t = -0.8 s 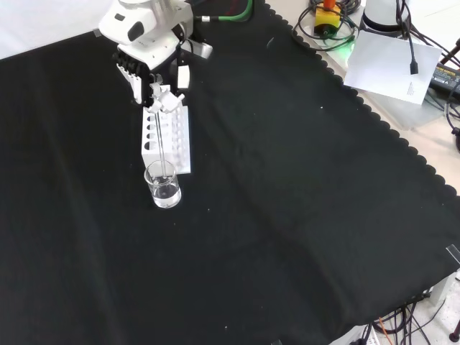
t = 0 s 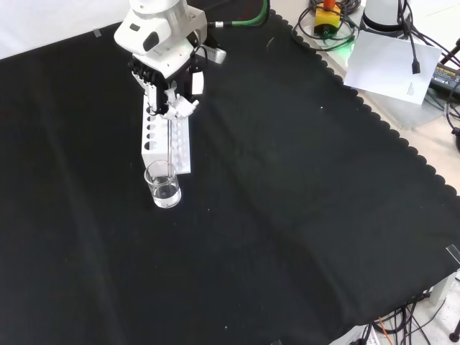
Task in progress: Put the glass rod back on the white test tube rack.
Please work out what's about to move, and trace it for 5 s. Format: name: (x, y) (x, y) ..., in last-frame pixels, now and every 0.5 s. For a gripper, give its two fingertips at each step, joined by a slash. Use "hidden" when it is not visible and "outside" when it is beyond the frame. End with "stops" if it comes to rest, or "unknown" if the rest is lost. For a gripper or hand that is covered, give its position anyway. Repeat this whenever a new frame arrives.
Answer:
glass rod: (170, 150) (158, 124) (149, 97) (145, 74) (145, 72) (147, 85) (148, 95) (148, 98) (148, 100) (148, 104) (149, 116)
robot gripper: (166, 117)/(174, 117) (153, 86)/(161, 87) (144, 56)/(152, 57) (141, 31)/(148, 32) (140, 30)/(147, 32) (140, 43)/(148, 44) (141, 53)/(149, 54) (140, 55)/(148, 56) (139, 58)/(147, 58) (138, 62)/(146, 63) (139, 75)/(147, 76)

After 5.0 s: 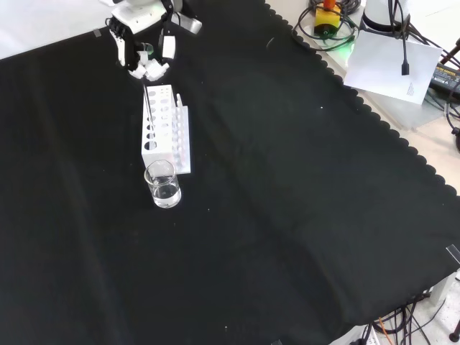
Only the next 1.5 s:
glass rod: (149, 116) (150, 122) (151, 127) (151, 129)
robot gripper: (139, 75)/(147, 76) (141, 83)/(149, 84) (143, 88)/(150, 89) (141, 93)/(150, 93)

